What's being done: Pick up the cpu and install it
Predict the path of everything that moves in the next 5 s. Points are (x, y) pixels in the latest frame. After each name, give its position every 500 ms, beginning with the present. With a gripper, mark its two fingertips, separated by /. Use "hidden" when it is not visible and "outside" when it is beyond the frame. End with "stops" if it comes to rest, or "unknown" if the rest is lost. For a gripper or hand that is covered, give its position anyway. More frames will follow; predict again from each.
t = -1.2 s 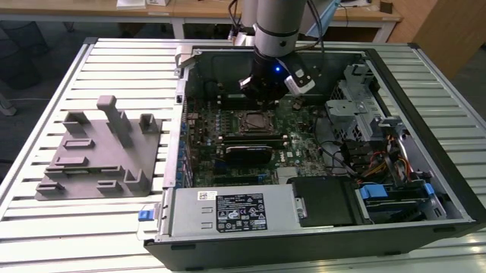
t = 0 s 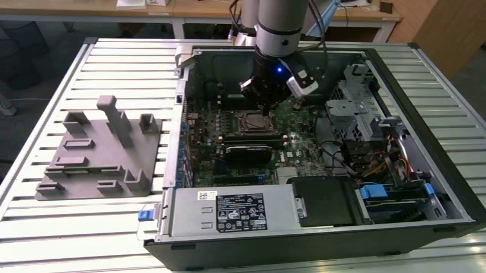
metal CPU socket lever: (267, 119) (267, 119) (267, 119) (267, 119) (267, 119) (264, 120) (261, 121) (260, 122) (260, 123) stops
gripper: (264, 116)/(264, 116) (264, 118)/(264, 118) (265, 122)/(264, 122) (265, 126)/(265, 126) (265, 128)/(264, 128) (259, 129)/(258, 129) (254, 130)/(254, 130) (253, 131)/(253, 131) (253, 131)/(253, 131) stops

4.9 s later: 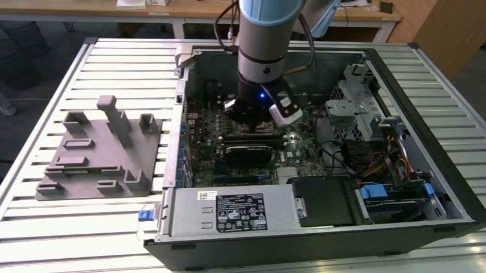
gripper: (251, 133)/(251, 134) (247, 134)/(246, 134) (245, 135)/(245, 135) (245, 135)/(245, 135) (244, 136)/(243, 136) (243, 137)/(243, 137) (243, 135)/(243, 135) (242, 137)/(242, 137) stops

